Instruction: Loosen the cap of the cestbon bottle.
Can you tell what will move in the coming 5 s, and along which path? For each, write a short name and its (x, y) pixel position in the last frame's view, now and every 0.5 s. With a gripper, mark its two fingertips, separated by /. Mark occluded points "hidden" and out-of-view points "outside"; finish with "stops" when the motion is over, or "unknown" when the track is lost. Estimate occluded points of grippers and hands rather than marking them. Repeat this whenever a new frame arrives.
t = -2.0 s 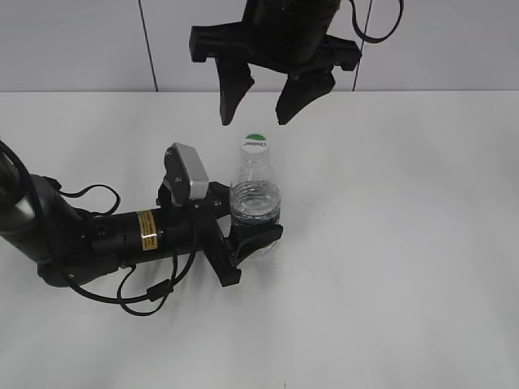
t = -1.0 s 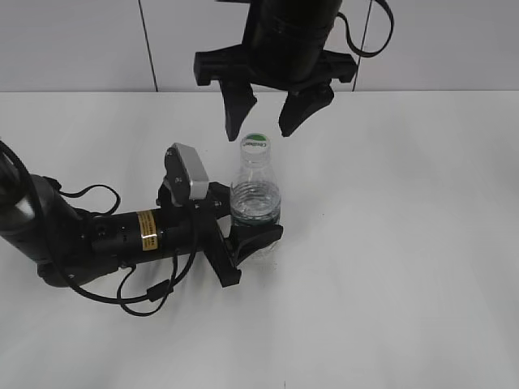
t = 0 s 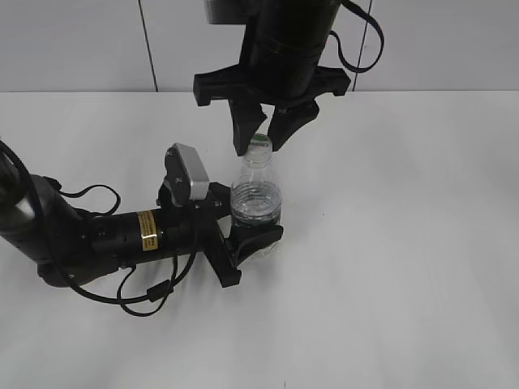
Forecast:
robot's right gripper: (242, 150)/(269, 145) (242, 151)/(266, 145) (241, 154)/(262, 144) (245, 158)/(255, 141) (247, 160)/(248, 140) (249, 161)/(242, 140) (254, 159)/(243, 139) (253, 159)/(242, 139) (255, 163)/(242, 137) (256, 163)/(253, 122) (218, 137)/(243, 105)

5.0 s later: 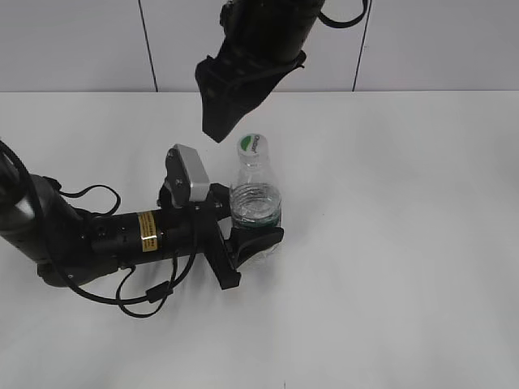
robot's right gripper: (217, 134)/(245, 104) (224, 110)/(272, 96) (221, 126)/(273, 120) (231, 146)/(283, 141) (230, 146)/(282, 141) (235, 145)/(283, 140) (224, 142)/(272, 136) (225, 155)/(271, 147) (238, 153)/(263, 147) (239, 154)/(262, 145) (246, 158)/(256, 140)

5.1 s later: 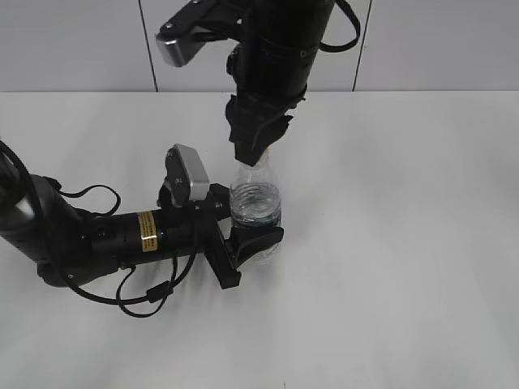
white and green bottle cap: (255, 148) (256, 146) (254, 140) (262, 104) (331, 127) (400, 150) (423, 183) (415, 212) (415, 210) (413, 225) (408, 229)
robot's right gripper: (247, 158)/(255, 139) (254, 156)/(254, 135) (255, 153)/(251, 132) (261, 112)/(264, 90) (328, 62)/(347, 47) (406, 118)/(427, 109) (410, 184)/(430, 177) (402, 218)/(420, 212) (401, 217)/(419, 211) (401, 232)/(418, 226) (393, 238)/(428, 226)

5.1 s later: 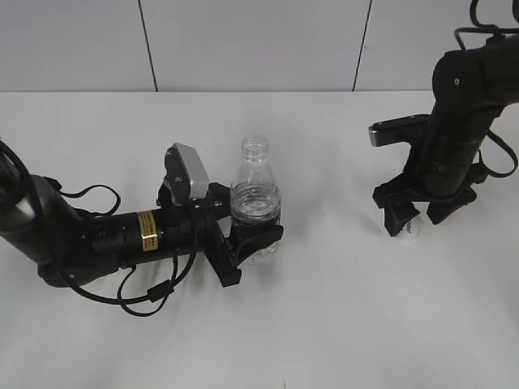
robot's left gripper: (267, 206)/(279, 228) (266, 204)/(279, 226) (266, 204)/(279, 227) (264, 202)/(281, 229) (262, 199)/(280, 227) (264, 159)/(284, 187) (263, 98)/(286, 123) (196, 22)/(233, 37) (50, 9)/(98, 11) outside/(1, 3) outside
robot's right gripper: (393, 235)/(428, 224) (399, 197)/(435, 184) (401, 190)/(437, 176) (401, 191)/(437, 176) (402, 192)/(438, 178) (403, 194)/(439, 179) (404, 196)/(440, 181) (412, 172)/(450, 157) (423, 170)/(462, 154) (423, 170)/(462, 155) (434, 170)/(473, 153)

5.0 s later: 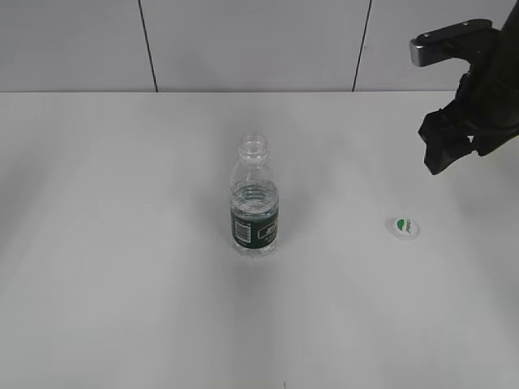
robot's left gripper: outside outside/(3, 63) outside outside stops
robot's right gripper: (434, 170)/(473, 153) (438, 174)/(478, 156) (439, 175)/(479, 157) (431, 175)/(472, 160) (439, 142)/(482, 126) (467, 99)/(514, 81) (495, 76)/outside outside outside stops

